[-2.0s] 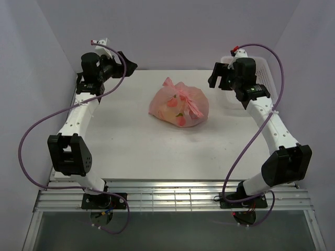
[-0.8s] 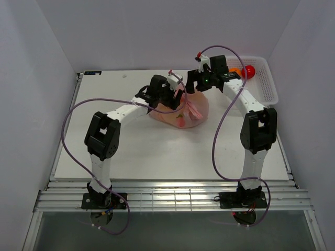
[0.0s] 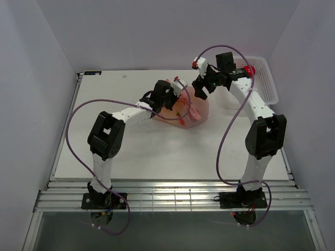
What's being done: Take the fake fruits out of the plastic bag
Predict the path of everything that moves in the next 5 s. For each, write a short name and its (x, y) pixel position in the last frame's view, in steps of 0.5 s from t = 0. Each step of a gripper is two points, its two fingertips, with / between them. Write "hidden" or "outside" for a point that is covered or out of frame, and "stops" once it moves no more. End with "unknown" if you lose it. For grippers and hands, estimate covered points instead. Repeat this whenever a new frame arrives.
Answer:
pink plastic bag: (181, 106) (182, 106) (182, 107) (179, 105) (174, 106) (175, 110) (176, 111) (177, 113) (179, 116) stops
dark purple fruit: hidden hidden hidden hidden (181, 120) hidden hidden hidden (177, 141) (178, 142) (179, 143)
robot's left gripper: (175, 102)/(175, 102) (177, 103)/(177, 103) (177, 103)/(177, 103) (153, 98)/(153, 98) (143, 96)/(143, 96) (157, 102)/(157, 102) (157, 102)/(157, 102) (154, 102)/(154, 102) (147, 101)/(147, 101) (156, 90)/(170, 98) (165, 80)/(177, 91)
robot's right gripper: (195, 95)/(203, 83) (192, 101)/(198, 90) (193, 97)/(193, 97) (204, 98)/(204, 98) (206, 102)/(206, 101) (190, 106)/(199, 96) (181, 103)/(188, 91) (194, 103)/(194, 103) (208, 99)/(208, 99) (200, 99)/(200, 99) (199, 100)/(199, 100)

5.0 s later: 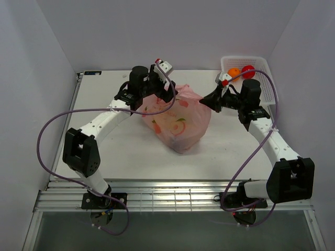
pink plastic bag: (177, 117) (180, 109) (182, 98) (179, 97) (177, 107) (175, 108) (173, 107) (171, 108) (172, 112) (173, 115) (171, 117)
dark purple fruit: (180, 143) (185, 140) (190, 129) (192, 123) (191, 130) (193, 130) (194, 130) hidden hidden hidden hidden
robot's left gripper: (166, 80)/(177, 92) (175, 80)/(175, 80) (154, 42)/(154, 42) (146, 70)/(146, 70) (154, 77)/(154, 77) (158, 80)/(158, 80) (157, 81)/(157, 81) (154, 80)/(154, 80) (149, 82)/(149, 82) (152, 92)/(152, 92) (153, 92)/(153, 92)
robot's right gripper: (199, 100)/(199, 100) (200, 99)/(200, 99) (213, 72)/(213, 72) (207, 90)/(209, 85) (191, 109)/(198, 90) (167, 110)/(173, 101) (155, 98)/(164, 93) (166, 103)/(180, 100) (200, 103)/(217, 102) (189, 118)/(204, 111) (163, 98)/(174, 88)

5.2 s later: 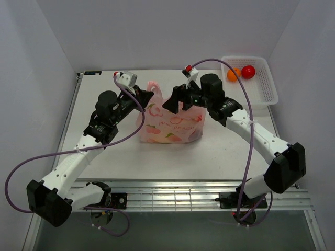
pink plastic bag: (171, 118) (168, 119) (164, 123) (164, 126) (164, 127) (164, 122) stops
yellow lemon: hidden hidden hidden hidden (149, 123) (176, 93) (227, 83) (252, 86) hidden hidden (254, 85)
yellow banana bunch: hidden (175, 121) (166, 126) hidden hidden (167, 126) (168, 124) (168, 124) (168, 124) (170, 124) (171, 124)
robot's left gripper: (153, 92)/(153, 92) (152, 92)/(152, 92) (147, 95)/(147, 95) (138, 102)/(138, 102) (137, 103)/(137, 103) (137, 98)/(137, 98) (141, 94)/(141, 94) stops
robot's right gripper: (163, 105)/(174, 98) (161, 123)/(172, 115) (154, 137)/(160, 126) (147, 146)/(152, 133) (151, 140)/(155, 130) (168, 107)/(177, 98) (232, 80)/(244, 81) (236, 79)/(252, 81) (163, 111)/(166, 99) (151, 126)/(154, 122) (151, 123)/(158, 123)

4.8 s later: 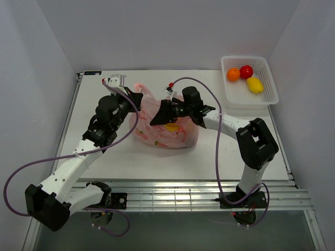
pink plastic bag: (164, 119) (165, 121) (166, 121) (167, 122) (171, 124) (176, 129) (179, 130) (181, 131) (182, 132) (182, 131) (185, 128)
yellow banana bunch: (170, 124) (173, 124) (175, 123) (176, 124) (178, 127) (184, 131) (186, 133) (188, 134) (189, 134) (190, 132) (193, 130)
robot's left gripper: (142, 93)/(142, 93) (143, 95)/(143, 95) (143, 96)/(143, 96) (146, 96)/(146, 96) (145, 97)/(145, 97) (146, 100)/(146, 100) (147, 101)/(147, 101) (150, 103)/(150, 103) (150, 103)/(150, 103) (150, 101)/(150, 101) (150, 100)/(150, 100)
robot's right gripper: (150, 123)/(156, 122) (157, 127)/(162, 127) (161, 118)/(167, 119) (157, 128)/(171, 124) (176, 134)/(190, 127) (188, 148)/(202, 139) (188, 153)/(202, 145) (202, 151)/(216, 143) (205, 152)/(218, 145) (178, 131)/(192, 124) (186, 93)/(201, 88)

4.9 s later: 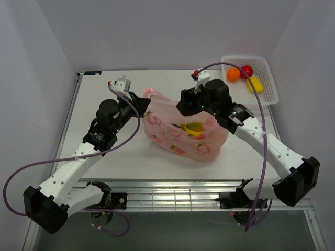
dark purple fruit: (185, 107) (228, 76) hidden (251, 71) (246, 72) hidden (239, 95) (239, 95) hidden (243, 93) (243, 93)
yellow banana bunch: (192, 130) (194, 129) (194, 129) (194, 129) (194, 129) (194, 129) (194, 128) (194, 128) (194, 128) (191, 129) (183, 131)
robot's left gripper: (150, 99)/(150, 99) (150, 99)/(150, 99) (153, 98)/(153, 98) (154, 97)/(154, 97) (153, 98)/(153, 98) (151, 99)/(151, 99) (150, 99)/(150, 99) (150, 99)/(150, 99) (151, 99)/(151, 99) (155, 100)/(155, 100) (160, 104)/(160, 104)
robot's right gripper: (178, 106)/(192, 99) (220, 69)/(238, 69) (242, 69)/(258, 72) (245, 67)/(262, 71) (238, 68)/(256, 71) (236, 77)/(251, 82) (242, 85)/(246, 87) (226, 80)/(238, 83) (188, 80)/(199, 72) (170, 128)/(178, 122) (160, 133)/(173, 129)

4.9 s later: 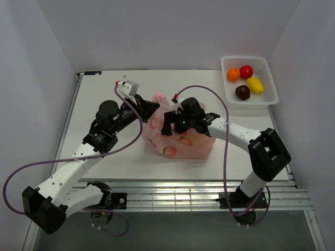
pink plastic bag: (179, 130) (178, 131) (178, 130) (177, 133) (176, 137) (178, 140) (183, 137) (189, 137) stops
yellow banana bunch: (183, 131) (181, 132) (183, 132) (182, 134) (182, 140) hidden (187, 133) (185, 108) (217, 77) (248, 65) (245, 70)
robot's right gripper: (161, 132)/(174, 129) (162, 132)/(175, 127) (169, 123)/(183, 121) (179, 137)/(193, 131) (178, 150)/(187, 137) (185, 147)/(192, 138) (178, 138)/(186, 126) (177, 128)/(184, 113) (205, 74)/(220, 69) (233, 60)/(248, 61) (233, 65)/(246, 65)

